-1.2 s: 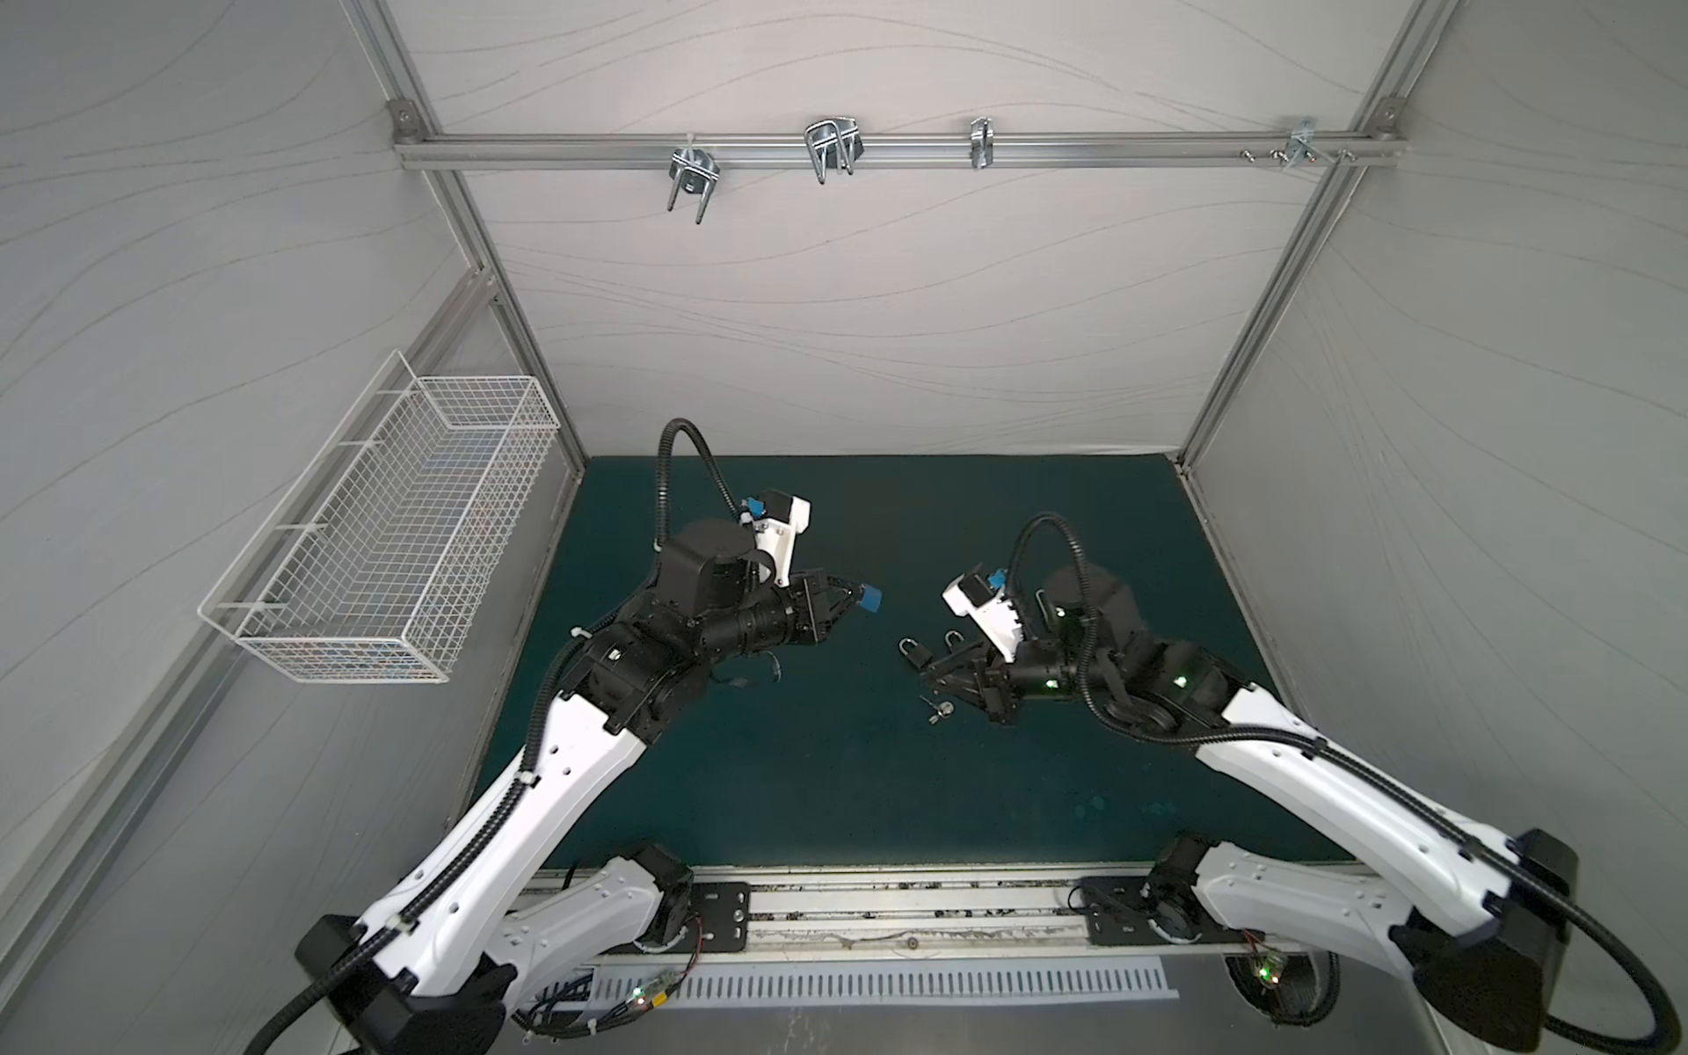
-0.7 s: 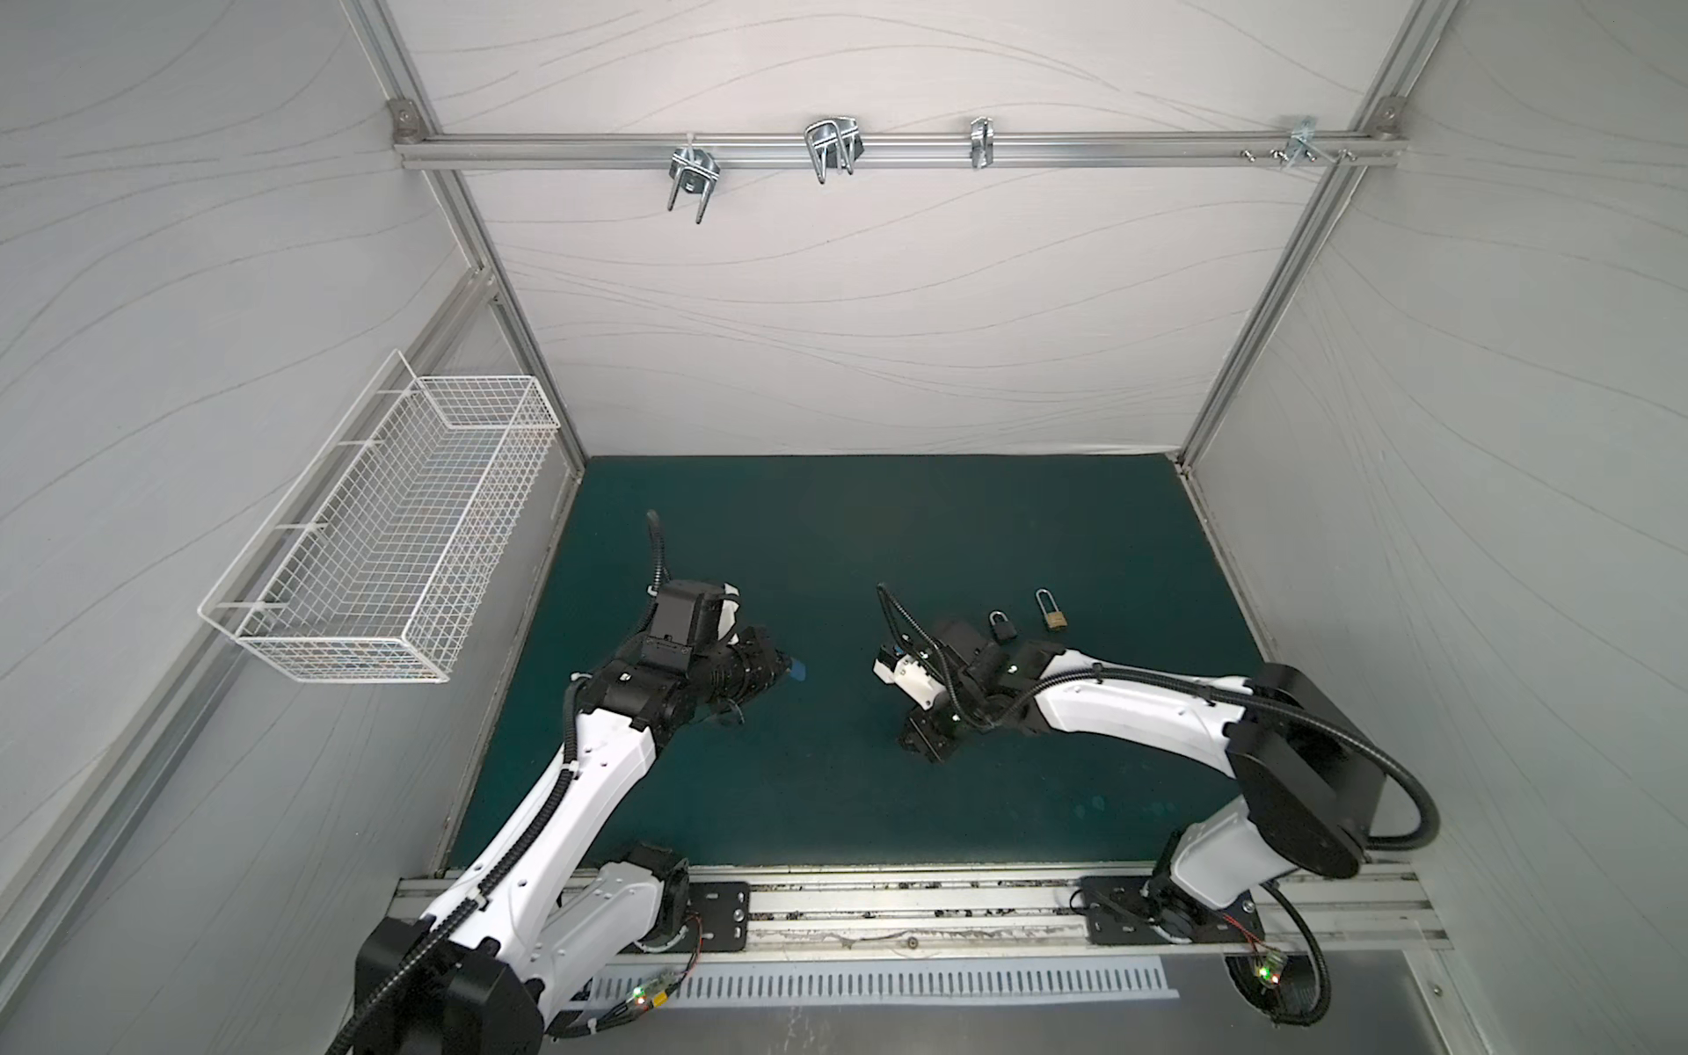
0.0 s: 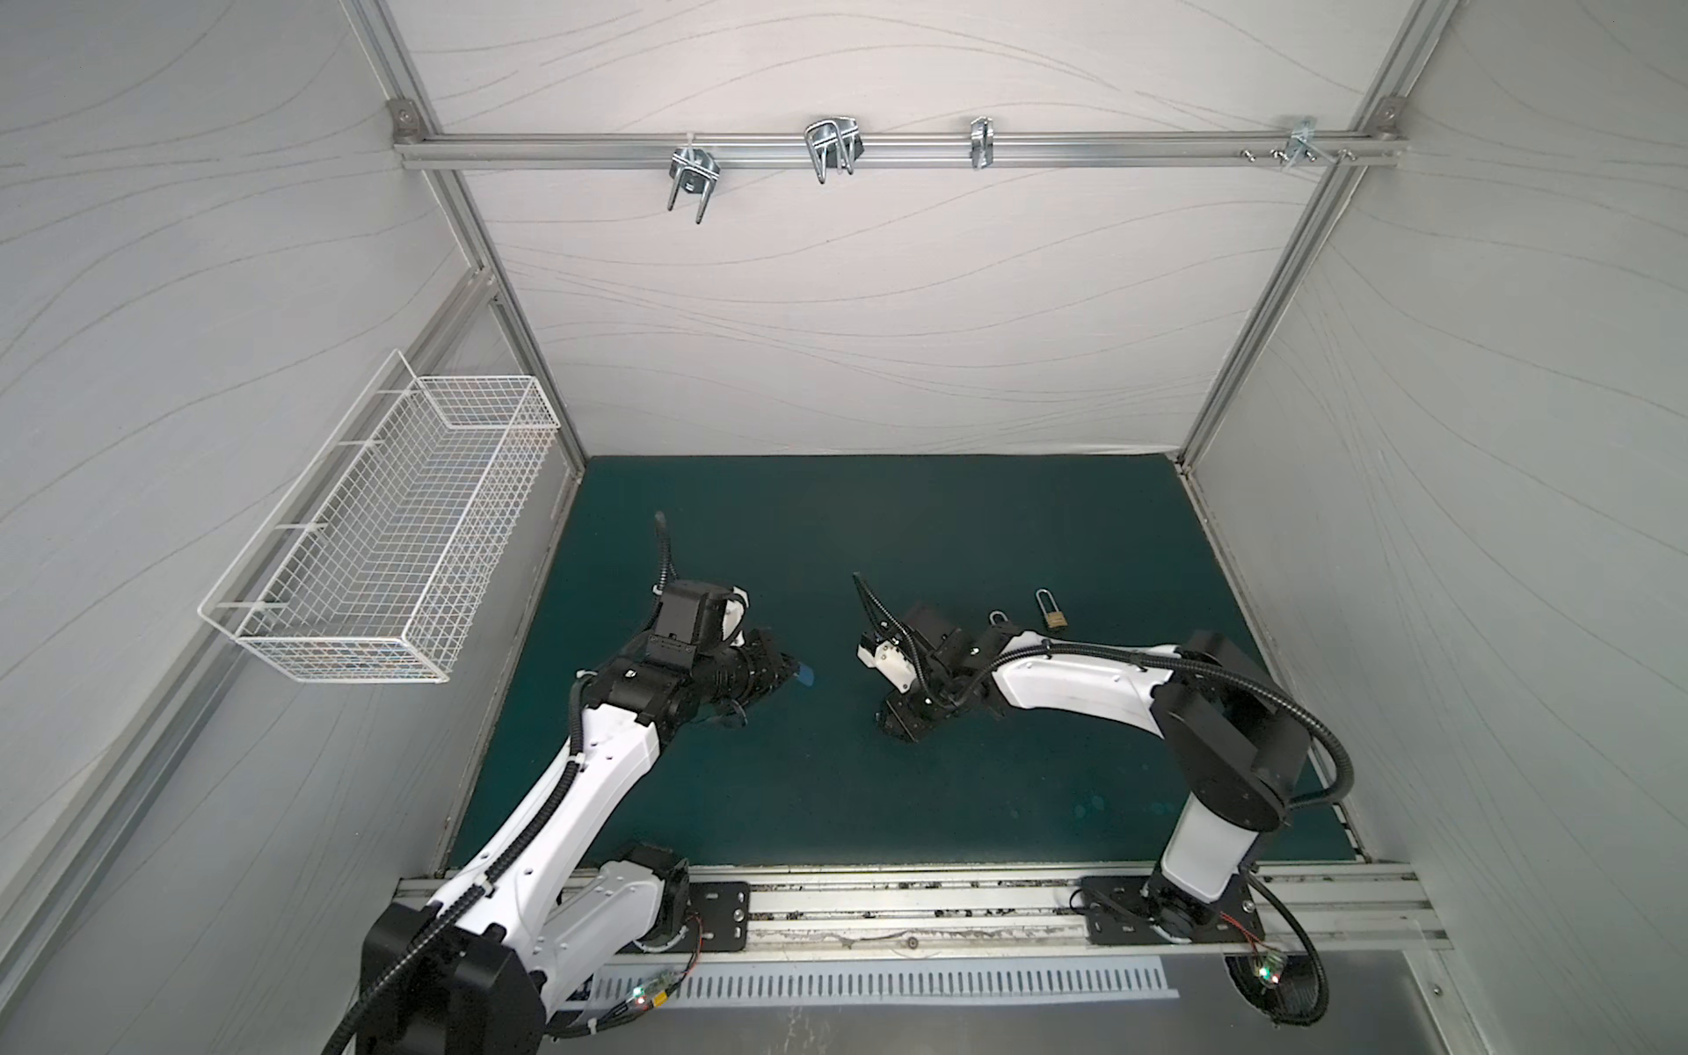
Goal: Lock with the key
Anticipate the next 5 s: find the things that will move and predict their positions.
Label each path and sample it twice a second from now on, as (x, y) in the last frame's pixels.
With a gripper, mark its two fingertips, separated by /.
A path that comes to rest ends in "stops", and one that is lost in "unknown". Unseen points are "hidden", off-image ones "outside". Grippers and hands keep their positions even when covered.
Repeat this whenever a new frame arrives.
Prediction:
blue padlock: (799, 673) (840, 670) (872, 659) stops
left gripper: (797, 665)/(789, 678) (837, 662)/(827, 674) (869, 650)/(861, 661) (876, 646)/(868, 661) (878, 646)/(868, 665) (882, 667)/(870, 684) (889, 694)/(877, 711) (884, 688)/(872, 705) (882, 660)/(866, 673) (891, 647)/(869, 657) (900, 649)/(877, 657)
right gripper: (883, 715)/(894, 728) (932, 690)/(953, 717) (971, 688)/(997, 720) (970, 690)/(997, 721) (968, 694)/(997, 725) (972, 698)/(1001, 730) (975, 697)/(1004, 731) (980, 696)/(1009, 731) (988, 698)/(1017, 732) (996, 695)/(1024, 730) (1003, 687)/(1030, 724)

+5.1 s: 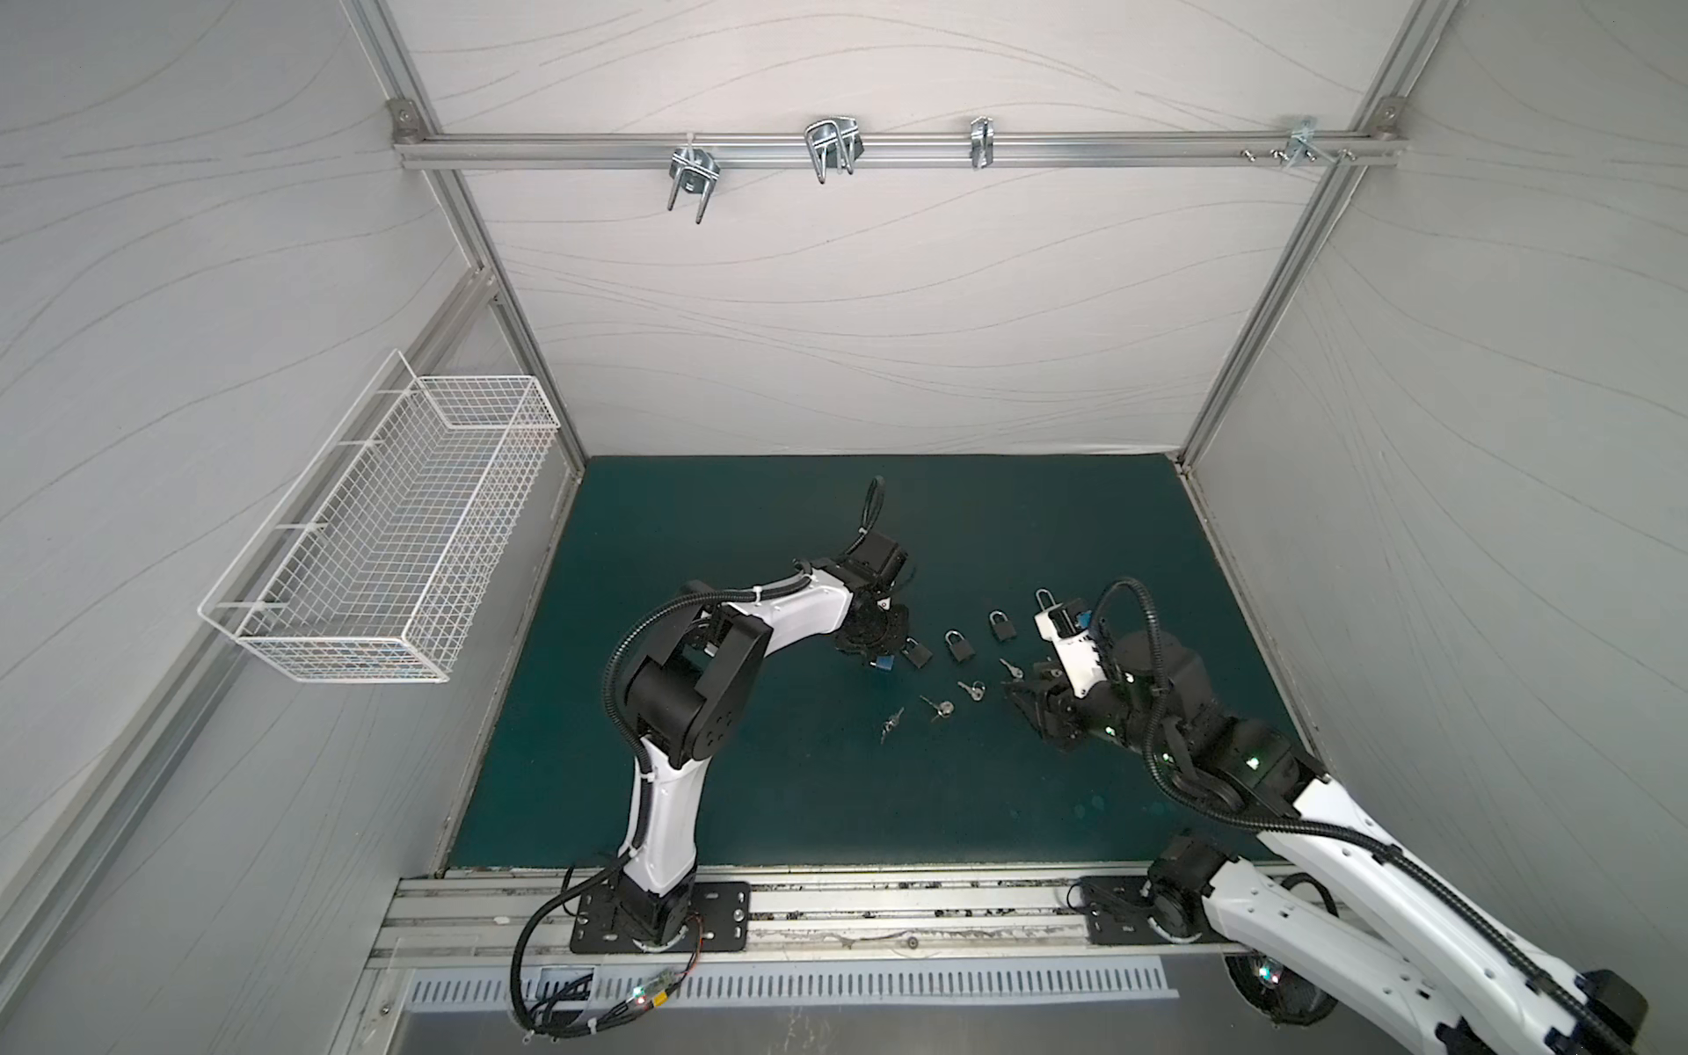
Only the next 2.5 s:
left gripper: (902, 649)/(878, 657) (899, 650)/(875, 660) (866, 636)/(848, 648) (788, 609)/(783, 633) (742, 629)/(737, 652) (731, 620)/(728, 644)
right gripper: (1005, 686)/(1031, 723) (1003, 682)/(1028, 719) (1022, 660)/(1040, 695) (1077, 617)/(1079, 645) (1076, 615)/(1077, 639) (1063, 604)/(1065, 630)

